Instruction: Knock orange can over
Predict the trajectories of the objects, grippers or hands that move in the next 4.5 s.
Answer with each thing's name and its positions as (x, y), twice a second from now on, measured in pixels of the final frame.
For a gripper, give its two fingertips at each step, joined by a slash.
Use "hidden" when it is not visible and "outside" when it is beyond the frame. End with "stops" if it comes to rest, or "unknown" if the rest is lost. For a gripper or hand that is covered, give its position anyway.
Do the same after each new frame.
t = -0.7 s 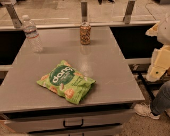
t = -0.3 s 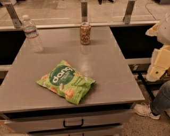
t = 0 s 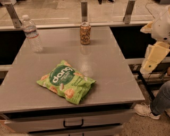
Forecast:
orange soda can: (85, 33) (85, 33) (85, 33) (85, 33) (85, 33) (84, 34) (78, 38) (69, 44) (65, 45) (65, 45)
robot gripper: (141, 30)/(143, 73) (127, 25)/(127, 59) (114, 23)/(111, 51) (102, 25)/(97, 47) (93, 27)/(88, 46) (88, 27)/(85, 46) (84, 26)/(86, 46) (80, 24)/(88, 47) (84, 18)/(93, 44) (97, 7)/(101, 37)

